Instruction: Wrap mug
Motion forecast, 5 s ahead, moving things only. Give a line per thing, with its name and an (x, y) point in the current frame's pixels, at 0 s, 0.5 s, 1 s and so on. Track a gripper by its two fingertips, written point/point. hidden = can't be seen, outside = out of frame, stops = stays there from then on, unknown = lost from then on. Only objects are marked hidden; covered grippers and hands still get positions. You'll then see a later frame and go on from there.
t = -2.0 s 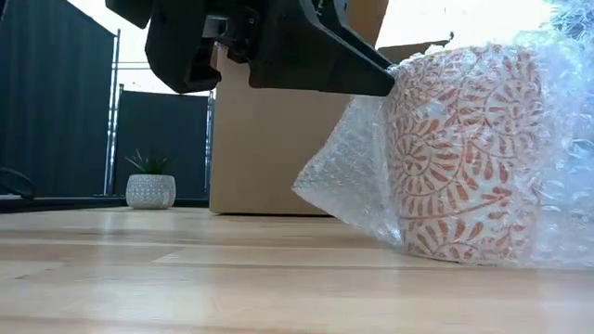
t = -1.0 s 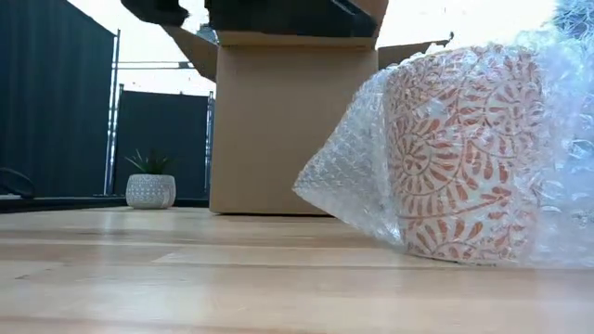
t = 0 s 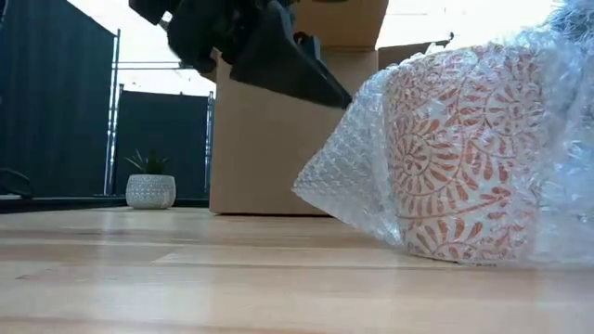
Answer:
orange patterned mug: (465, 155) (460, 154) (464, 152) (464, 151) (463, 151) (434, 148) (412, 147) (408, 148) (411, 149) (412, 149) (425, 145)
bubble wrap sheet: (475, 151) (469, 149) (454, 149) (443, 147) (442, 147) (436, 141) (442, 138) (442, 138) (443, 141) (443, 142) (438, 139)
left gripper: (347, 104)/(351, 99) (343, 108)/(348, 93) (348, 94)/(349, 87) (269, 86)/(273, 80) (238, 153)/(247, 142) (311, 91)/(316, 84) (357, 46)/(358, 42) (362, 60)/(363, 54) (365, 62)/(366, 55) (364, 59)/(365, 53) (303, 40)/(299, 34)
right gripper: (549, 22)/(557, 19) (510, 25)/(518, 20) (461, 24)/(473, 25) (470, 19)/(483, 25) (471, 14)/(485, 22) (459, 7)/(473, 14) (454, 6)/(466, 11) (439, 12)/(451, 15) (402, 12)/(412, 13) (394, 38)/(408, 42) (409, 45)/(431, 50)

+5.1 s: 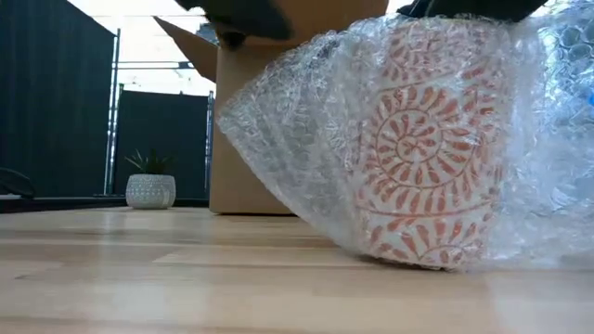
bubble wrap sheet: (436, 138) (431, 138) (445, 138) (458, 137) (456, 140) (455, 143) stops
left gripper: (288, 35)/(283, 30) (185, 179)/(192, 171) (283, 103)/(263, 123) (363, 54)/(352, 61) (380, 44)/(371, 49) (377, 55)/(371, 54) (374, 63)/(370, 58) (374, 64)/(370, 59) (377, 64)/(373, 59) stops
right gripper: (413, 45)/(436, 50) (413, 45)/(436, 50) (410, 46)/(433, 52) (415, 46)/(438, 51) (410, 48)/(430, 53) (405, 50)/(419, 52) (402, 53)/(413, 54) (402, 53)/(415, 55) (401, 48)/(425, 50) (407, 41)/(441, 44) (433, 29)/(455, 32)

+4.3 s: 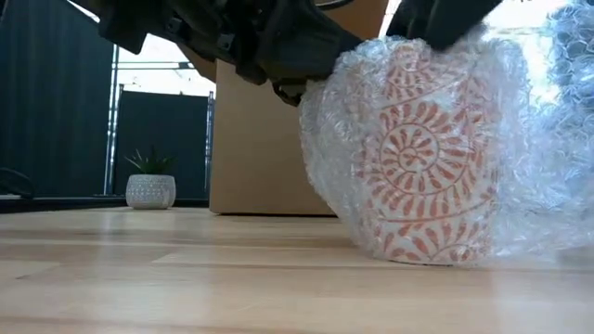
bubble wrap sheet: (457, 146) (457, 146) (457, 146) (457, 145) (454, 145) (450, 145) (446, 145) (450, 143) (454, 141) (451, 143) (443, 149)
right gripper: (396, 45)/(435, 48) (423, 34)/(449, 37) (449, 22)/(463, 25) (464, 14)/(477, 18) (446, 18)/(475, 24) (410, 31)/(463, 38) (373, 43)/(450, 52) (409, 28)/(480, 51) (444, 13)/(509, 50) (436, 12)/(518, 70) (397, 21)/(513, 104)

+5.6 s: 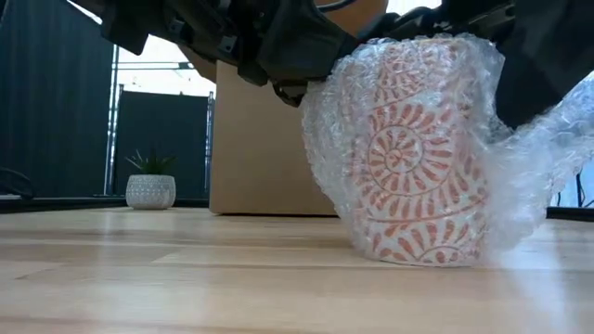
orange patterned mug: (416, 151) (420, 151) (422, 152) (418, 152) (459, 146) hidden hidden hidden hidden hidden hidden
bubble wrap sheet: (432, 151) (444, 143) (453, 144) (451, 152) (471, 150) hidden hidden hidden hidden hidden hidden
left gripper: (373, 64)/(378, 58) (372, 66)/(377, 59) (373, 66)/(378, 59) (373, 66)/(378, 59) (300, 44)/(305, 39) outside outside outside outside outside outside
right gripper: (353, 54)/(500, 125) (373, 28)/(500, 36) (376, 31)/(491, 63) (364, 53)/(463, 138) (393, 45)/(507, 149) outside outside outside (322, 96)/(345, 117) (323, 93)/(348, 116) (324, 91)/(351, 114)

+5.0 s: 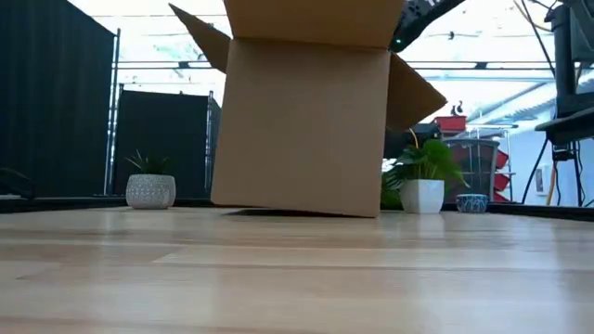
left gripper: outside outside outside outside outside outside (109, 26)/(103, 29) (116, 43)/(110, 47) (133, 54)/(128, 58) (150, 65)/(146, 68) (162, 76)/(158, 79)
right gripper: (324, 91)/(351, 114) (338, 46)/(376, 58) outside outside outside (436, 71)/(441, 74) (448, 67)/(452, 69) (452, 89)/(455, 92) (450, 93)/(453, 95) (448, 96)/(452, 99) (446, 99)/(450, 102)

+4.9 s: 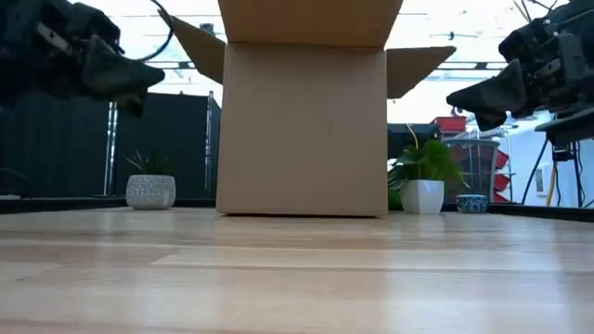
left gripper: (163, 74)/(160, 77) (155, 83)/(151, 86) stops

